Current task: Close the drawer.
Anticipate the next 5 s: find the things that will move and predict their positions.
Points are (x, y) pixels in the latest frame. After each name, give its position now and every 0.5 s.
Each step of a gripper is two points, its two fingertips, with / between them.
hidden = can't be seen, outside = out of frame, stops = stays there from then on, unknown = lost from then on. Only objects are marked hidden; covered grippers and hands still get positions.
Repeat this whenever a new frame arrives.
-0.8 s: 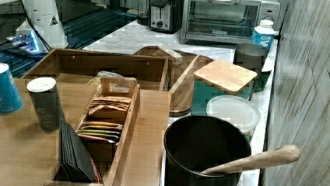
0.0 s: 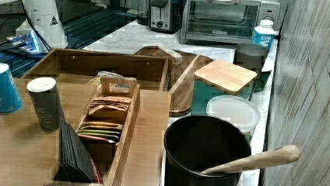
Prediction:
wooden drawer: (101, 78) (101, 78) (101, 78) (101, 78) (101, 78) (101, 78) (101, 78) (100, 79) (97, 83) (94, 88) (89, 96)
black robot gripper: outside (173, 24)/(176, 24) (162, 42)/(166, 42) (157, 45)/(161, 45) (152, 48)/(156, 48) (147, 51)/(151, 51) (134, 55)/(137, 55) (120, 59)/(123, 59) (116, 63)/(120, 63) (113, 67)/(116, 67) (108, 74)/(112, 74)

